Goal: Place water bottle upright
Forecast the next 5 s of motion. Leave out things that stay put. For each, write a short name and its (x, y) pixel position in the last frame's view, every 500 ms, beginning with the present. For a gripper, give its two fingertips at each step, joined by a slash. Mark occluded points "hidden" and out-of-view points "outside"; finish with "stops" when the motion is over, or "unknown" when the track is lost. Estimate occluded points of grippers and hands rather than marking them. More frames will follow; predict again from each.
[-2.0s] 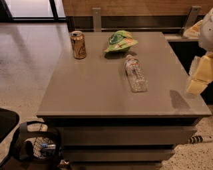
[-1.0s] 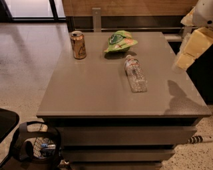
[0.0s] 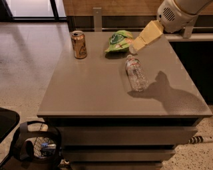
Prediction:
clear plastic water bottle: (135, 74) (135, 74) (135, 74) (135, 74) (135, 74) (136, 74) (137, 73) (137, 72) (137, 72) (147, 66) (156, 60)
robot gripper with yellow fingers: (132, 50)/(170, 29) (128, 50)/(169, 34) (125, 51)/(168, 40) (119, 60)/(162, 54) (118, 69)/(161, 62) (122, 73)/(154, 67) (126, 77)/(147, 72) (128, 77)/(146, 71) (128, 77)/(145, 71) (136, 70)/(150, 63) (145, 64)/(155, 55)

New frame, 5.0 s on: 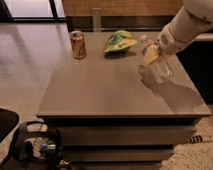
clear plastic water bottle: (156, 60) (159, 48) (157, 38) (154, 38) (151, 38) (147, 39) (143, 41) (141, 45) (140, 49) (139, 54) (139, 56)
robot gripper with yellow fingers: (145, 64)/(155, 55) (147, 53)/(158, 43) (146, 45)/(156, 35) (144, 46)/(154, 34) (143, 47)/(151, 34) (140, 48)/(148, 35) (135, 50)/(143, 37) (133, 53)/(141, 41) (132, 57)/(141, 45) (132, 62)/(140, 49) (132, 64)/(140, 52)

